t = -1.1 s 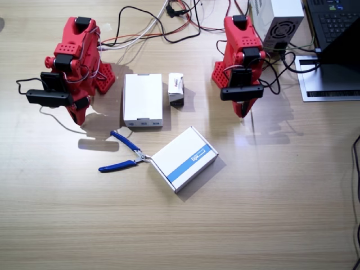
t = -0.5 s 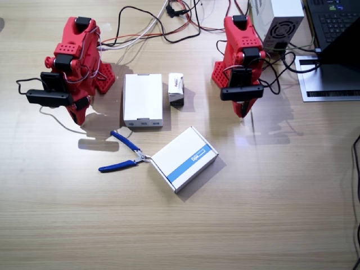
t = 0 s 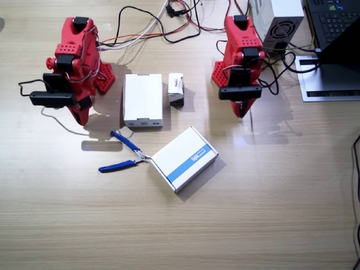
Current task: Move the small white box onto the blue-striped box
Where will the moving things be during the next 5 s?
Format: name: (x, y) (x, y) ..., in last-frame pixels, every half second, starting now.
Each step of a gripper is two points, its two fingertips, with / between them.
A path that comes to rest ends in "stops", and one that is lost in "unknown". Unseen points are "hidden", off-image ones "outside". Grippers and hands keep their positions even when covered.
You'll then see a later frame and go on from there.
small white box: (176, 89) (176, 89) (176, 89) (178, 90) (173, 92) (156, 96) (147, 98) (148, 99) (149, 99) (149, 100) (164, 113)
left gripper: (80, 124)/(83, 126) (75, 114)/(87, 118) (150, 92)/(176, 83) (167, 92)/(189, 84) (165, 97)/(181, 93) (148, 101)/(165, 96) (129, 103)/(148, 100) (107, 106)/(128, 106) (84, 108)/(108, 111) (71, 109)/(96, 112) (74, 108)/(99, 110)
right gripper: (239, 118)/(242, 118) (242, 118)/(245, 118) (242, 118)/(245, 118) (242, 118)/(245, 118) (241, 117)/(244, 117) (237, 114)/(242, 115) (226, 111)/(227, 110) (202, 105)/(192, 101) (178, 100)/(157, 92) (162, 100)/(139, 92) (173, 116)/(155, 111)

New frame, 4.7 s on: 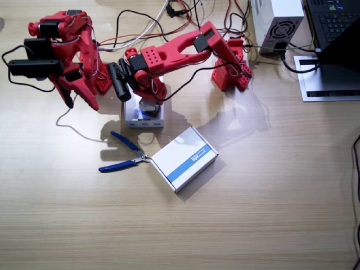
small white box: (149, 100) (174, 123) (190, 146) stops
left gripper: (72, 108)/(97, 110) (75, 108)/(100, 110) (77, 108)/(102, 109) (79, 113)/(96, 115) (81, 119)/(90, 120) (82, 123)/(85, 124) stops
right gripper: (160, 105)/(141, 98) (182, 124)/(165, 120) (199, 147)/(181, 143) (215, 137)/(204, 134) (231, 126)/(228, 126) (243, 118)/(246, 118) stops

